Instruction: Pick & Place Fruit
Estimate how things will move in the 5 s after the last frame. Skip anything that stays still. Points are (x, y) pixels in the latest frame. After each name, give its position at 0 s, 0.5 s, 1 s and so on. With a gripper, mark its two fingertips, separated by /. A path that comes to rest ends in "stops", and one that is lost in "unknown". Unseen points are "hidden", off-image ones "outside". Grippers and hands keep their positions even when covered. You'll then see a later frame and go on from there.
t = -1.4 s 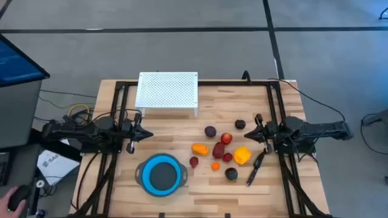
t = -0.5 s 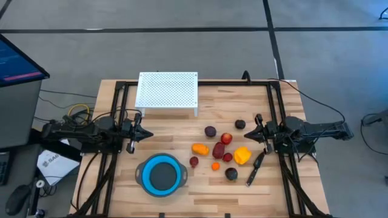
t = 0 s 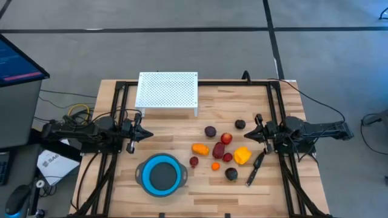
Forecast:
blue and gray colander: (161, 175) (161, 175) (161, 175) (161, 175) (161, 175) (166, 171) (176, 152) (182, 118) (188, 84) (186, 81) (186, 79)
robot's left gripper: (153, 135)/(153, 135) (149, 130)/(149, 130) (161, 124)/(161, 124) (166, 142)/(166, 146) (162, 152)/(163, 160) (168, 156)/(168, 158) (178, 127)/(178, 128) (176, 78)/(177, 78) (177, 73)/(177, 73) (173, 70)/(174, 70) (172, 69)/(174, 70)
robot's right gripper: (244, 136)/(244, 136) (246, 133)/(246, 133) (252, 125)/(252, 125) (242, 124)/(242, 124) (236, 123)/(236, 123) (231, 124)/(231, 124) stops

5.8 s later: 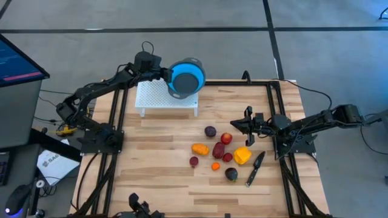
dark purple plum: (210, 131) (210, 131) (210, 131) (210, 131) (210, 131) (204, 118) (192, 96) (181, 73) (186, 78) stops
robot's left gripper: (170, 70)/(173, 71) (166, 68)/(172, 71) (168, 93)/(169, 102) (170, 126)/(170, 133) (168, 130)/(168, 135) (169, 129)/(170, 135) stops
robot's right gripper: (230, 122)/(230, 122) (230, 122)/(230, 122) (222, 127)/(222, 126) (208, 138)/(209, 128) (209, 135)/(210, 124) (209, 137)/(209, 129) (186, 122)/(184, 112) (178, 78)/(181, 69) (182, 79)/(186, 71) (184, 78)/(189, 70) (183, 76)/(189, 66)

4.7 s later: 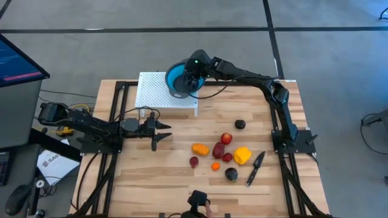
black avocado: (240, 124) (240, 124) (240, 124) (240, 124) (240, 124) hidden hidden hidden (212, 115) (196, 103) (183, 84)
robot's right gripper: (184, 78)/(189, 69) (182, 73)/(188, 62) (196, 82)/(200, 71) (221, 102)/(226, 92) (238, 129)/(242, 118) (239, 130)/(242, 119) (237, 129)/(239, 120) (228, 128)/(230, 120) (205, 118)/(208, 111) (190, 105)/(193, 96) (174, 84)/(178, 76)

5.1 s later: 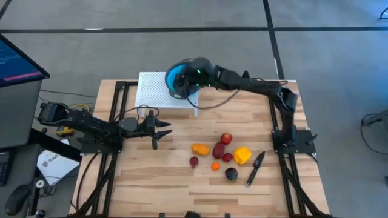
black avocado: (180, 81) (190, 82) stops
orange mango: (200, 149) (200, 149) (200, 149) (200, 149) (200, 149) (200, 149) (200, 149) (200, 149) (196, 136) (185, 104) (179, 85)
robot's left gripper: (172, 125)/(172, 130) (172, 125)/(172, 131) (172, 125)/(172, 131) (172, 125)/(172, 130) (172, 125)/(172, 130) (184, 130)/(184, 137) (195, 141)/(192, 153) (199, 143)/(197, 154) (200, 144)/(199, 150) (187, 108)/(189, 116) (169, 73)/(172, 80)
robot's right gripper: (177, 82)/(181, 74) (188, 83)/(193, 76) (188, 84)/(193, 75) (188, 72)/(194, 63) (203, 89)/(209, 78) (219, 126)/(226, 117) (214, 132)/(220, 123) (212, 130)/(219, 122) (212, 124)/(220, 117) (213, 120)/(221, 113) (213, 121)/(220, 114)

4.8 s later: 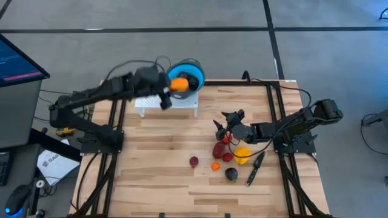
small dark red fruit: (194, 162) (194, 162) (194, 162) (194, 162) (194, 162) (194, 162) (194, 162) (194, 161) (195, 161) (196, 159) (198, 105)
robot's left gripper: (173, 81)/(176, 88) (170, 76)/(172, 83) (170, 73)/(171, 84) (174, 64)/(177, 76) (194, 95)/(193, 105) (191, 153)/(185, 160) (197, 162)/(188, 169) (199, 159)/(190, 165) (199, 160)/(192, 165) (200, 157)/(194, 163) (198, 97)/(200, 106)
robot's right gripper: (213, 120)/(221, 113) (213, 121)/(220, 114) (213, 120)/(221, 113) (213, 119)/(221, 112) (213, 119)/(221, 112) (214, 118)/(221, 111) (213, 122)/(220, 115) (212, 129)/(219, 122) stops

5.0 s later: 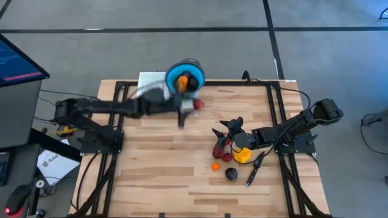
small dark red fruit: (198, 105) (181, 64) (178, 65) (175, 66) (176, 70) (178, 75) stops
robot's left gripper: (198, 97)/(200, 106) (180, 62)/(186, 67) (175, 60)/(182, 65) (172, 63)/(179, 68) (171, 64)/(180, 70) (169, 60)/(179, 67) (186, 93)/(187, 106) (190, 122)/(188, 134) (191, 121)/(190, 131) stops
robot's right gripper: (212, 129)/(219, 122) (212, 128)/(219, 121) (212, 128)/(219, 120) (212, 127)/(219, 120) (212, 127)/(219, 120) (212, 127)/(219, 120) (216, 137)/(221, 127) (227, 143)/(227, 132) (229, 146)/(222, 132) (227, 144)/(224, 135) (212, 135)/(214, 125)

